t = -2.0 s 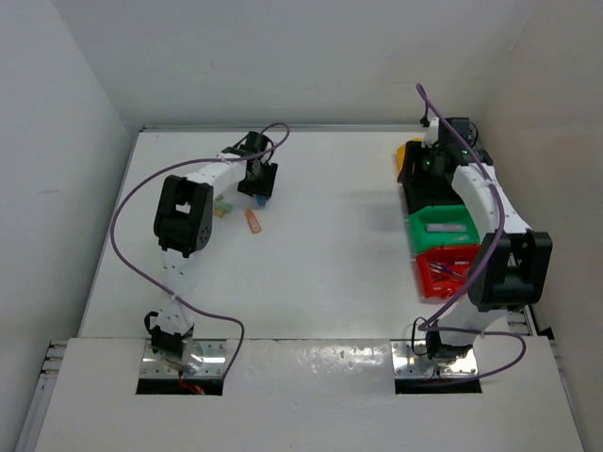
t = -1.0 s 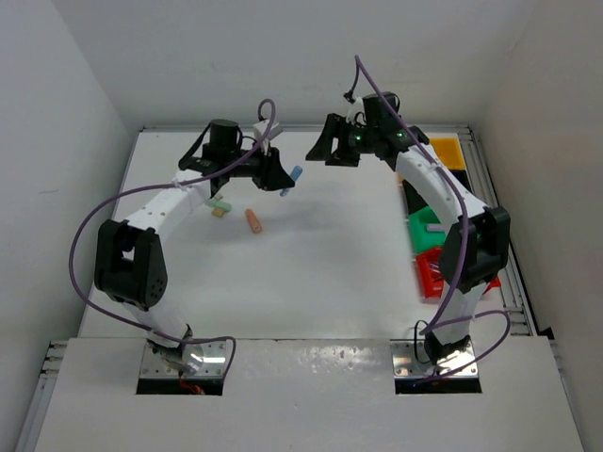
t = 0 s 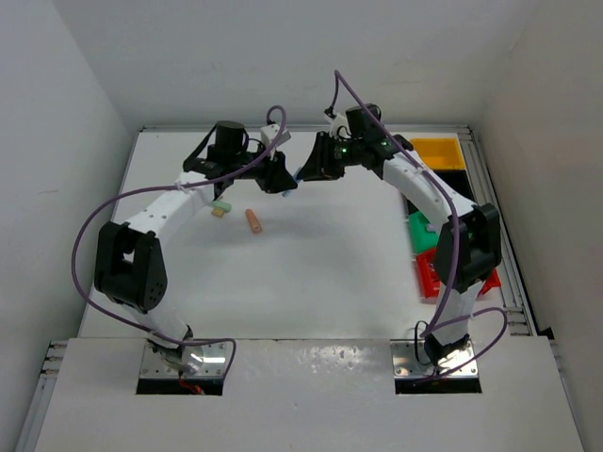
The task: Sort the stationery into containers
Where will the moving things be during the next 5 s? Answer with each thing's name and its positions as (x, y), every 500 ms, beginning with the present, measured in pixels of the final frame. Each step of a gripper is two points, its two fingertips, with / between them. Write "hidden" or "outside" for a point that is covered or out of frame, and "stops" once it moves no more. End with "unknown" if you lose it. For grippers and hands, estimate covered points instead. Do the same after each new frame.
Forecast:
blue translucent stationery piece: (293, 183) (314, 178) (376, 167) (432, 170) (437, 187) (438, 193) (438, 194) (438, 194) hidden hidden (438, 194)
orange translucent stationery piece: (253, 221) (253, 221) (253, 221) (253, 221) (253, 222) (252, 223) (261, 224) (297, 192) (311, 189) (320, 181) (402, 160)
robot's left gripper: (294, 179)/(298, 185) (297, 179)/(301, 185) (271, 159)/(292, 173) (244, 176)/(269, 188) (221, 211)/(249, 214) (238, 222)/(260, 224) (255, 222)/(263, 223) (298, 185)/(303, 189) (311, 189)/(315, 193) (311, 179)/(319, 187) (258, 167)/(284, 176)
robot's right gripper: (299, 177)/(303, 178) (299, 177)/(301, 178) (372, 163)/(375, 165) (439, 163)/(444, 165) (432, 171)/(447, 177) (416, 165)/(431, 170) (400, 167)/(414, 171) (334, 167)/(345, 172) (316, 163)/(327, 168) (315, 179)/(316, 179) (409, 157)/(411, 158)

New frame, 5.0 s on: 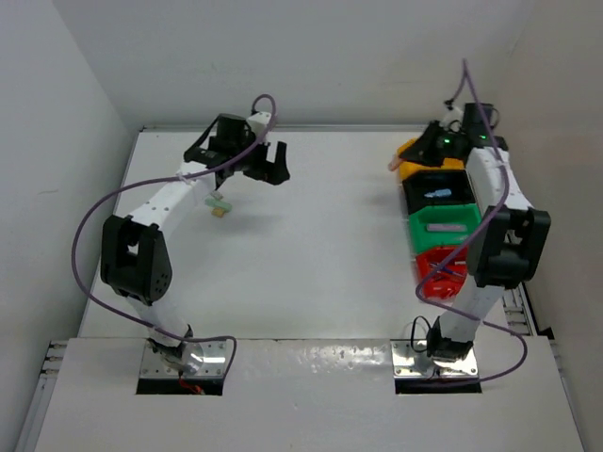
orange translucent stationery piece: (399, 159) (437, 179) (426, 191) (426, 191) (426, 191) (426, 191) (426, 191) (426, 191) (426, 191) hidden hidden
green translucent stationery piece: (219, 204) (219, 204) (219, 204) (219, 204) (221, 205) (237, 207) (254, 198) (272, 189) (288, 178) (297, 175) (311, 169)
robot's left gripper: (264, 166)/(289, 176) (216, 180)/(247, 184) (197, 187)/(219, 185) (200, 200)/(221, 196) (212, 204)/(230, 201) (232, 207)/(244, 206) (248, 215)/(258, 216) (267, 209)/(273, 209) (287, 171)/(292, 174) (297, 174)/(302, 179) (298, 167)/(303, 172)
robot's right gripper: (399, 156)/(401, 158) (436, 171)/(448, 178) (434, 164)/(448, 172) (426, 165)/(439, 173) (425, 165)/(438, 173) (425, 163)/(438, 172) (404, 164)/(417, 169) (357, 175)/(369, 176) (316, 153)/(330, 155) (303, 154)/(316, 156) (302, 162)/(304, 162)

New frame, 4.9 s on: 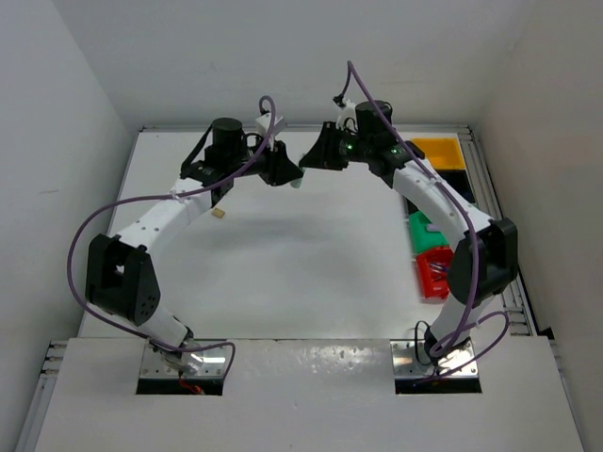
green translucent stationery piece: (301, 171) (385, 153) (438, 180) (438, 190) (437, 194) (437, 194) (437, 194) (437, 194) hidden hidden (437, 194)
beige rectangular eraser: hidden (219, 190) (219, 190) (219, 190) (219, 190) (220, 190) (231, 188) (261, 183) (299, 176) (319, 173) (371, 141)
robot's left gripper: (298, 168)/(303, 173) (265, 157)/(289, 170) (228, 176)/(256, 181) (206, 170)/(231, 179) (203, 176)/(215, 186) (214, 185)/(223, 196) (216, 197)/(219, 201) (275, 167)/(278, 171) (304, 177)/(307, 181) (313, 174)/(316, 179) (276, 158)/(299, 176)
robot's right gripper: (301, 163)/(304, 163) (390, 145)/(391, 146) (447, 173)/(448, 173) (442, 171)/(457, 180) (438, 162)/(452, 171) (433, 163)/(446, 171) (397, 162)/(411, 167) (344, 157)/(358, 163) (319, 155)/(331, 161) (317, 170)/(319, 171) (375, 137)/(376, 137)

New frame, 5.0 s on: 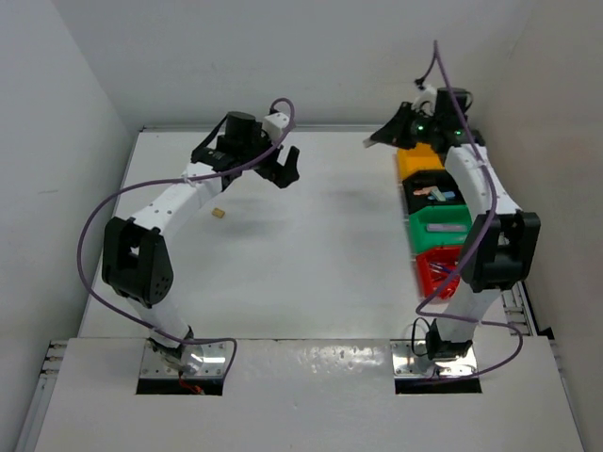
beige rectangular eraser: (372, 140) (441, 141) (416, 164) (415, 165) (415, 165) (415, 165) (415, 165) hidden hidden hidden (415, 165)
small yellow-tan eraser: (218, 213) (218, 213) (218, 213) hidden (220, 213) (221, 215) (253, 186) (299, 167) (317, 169) (318, 170) hidden
robot's left gripper: (275, 158)/(298, 176) (241, 166)/(269, 180) (219, 177)/(239, 196) (214, 203)/(219, 221) (217, 204)/(217, 218) (219, 213)/(219, 221) (241, 193)/(243, 198) (304, 163)/(306, 170) (316, 167)/(318, 174) (300, 149)/(315, 176) (275, 157)/(298, 174)
robot's right gripper: (375, 137)/(377, 137) (443, 138)/(445, 138) (430, 136)/(450, 139) (405, 135)/(422, 139) (401, 146)/(418, 151) (396, 146)/(413, 150) (368, 147)/(384, 154) (326, 153)/(339, 160) (311, 166)/(319, 168) (342, 151)/(344, 151) (431, 126)/(434, 127)

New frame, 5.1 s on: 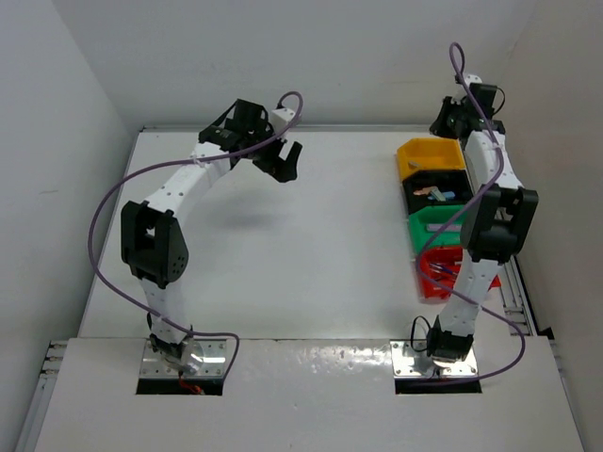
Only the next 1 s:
robot's left gripper: (274, 159)/(296, 176) (258, 152)/(285, 165) (203, 154)/(233, 158)
robot's right gripper: (433, 128)/(436, 128) (429, 129)/(447, 131) (421, 157)/(447, 159)

